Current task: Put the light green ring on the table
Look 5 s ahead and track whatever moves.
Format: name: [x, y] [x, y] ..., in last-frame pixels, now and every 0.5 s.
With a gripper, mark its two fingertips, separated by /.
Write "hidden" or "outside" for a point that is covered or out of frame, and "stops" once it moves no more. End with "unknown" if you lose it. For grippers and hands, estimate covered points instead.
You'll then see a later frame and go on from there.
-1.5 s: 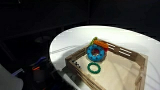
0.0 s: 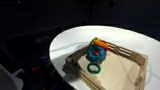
light green ring: [93, 42] [93, 42] [93, 42] [93, 42] [93, 42] [93, 42] [94, 42] [94, 41] [96, 35] [95, 28] [91, 27]
gripper: [110, 8]/[94, 6] [105, 25]/[92, 21] [102, 34]/[90, 29] [101, 39]/[89, 33] [99, 41]/[89, 36] [97, 41]/[92, 38] [95, 40]/[93, 39] [95, 39]/[93, 39] [98, 33]/[96, 32] [97, 26]/[95, 25] [91, 23]/[90, 23]

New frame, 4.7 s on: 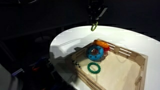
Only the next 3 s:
light green ring: [94, 26] [89, 27] [85, 33] [85, 38] [85, 40] [84, 43] [84, 43]
gripper: [95, 24]/[94, 24] [89, 25]/[88, 24] [86, 31]/[85, 31] [86, 36]/[84, 35] [88, 36]/[84, 35] [93, 33]/[84, 31] [96, 24]/[86, 23]

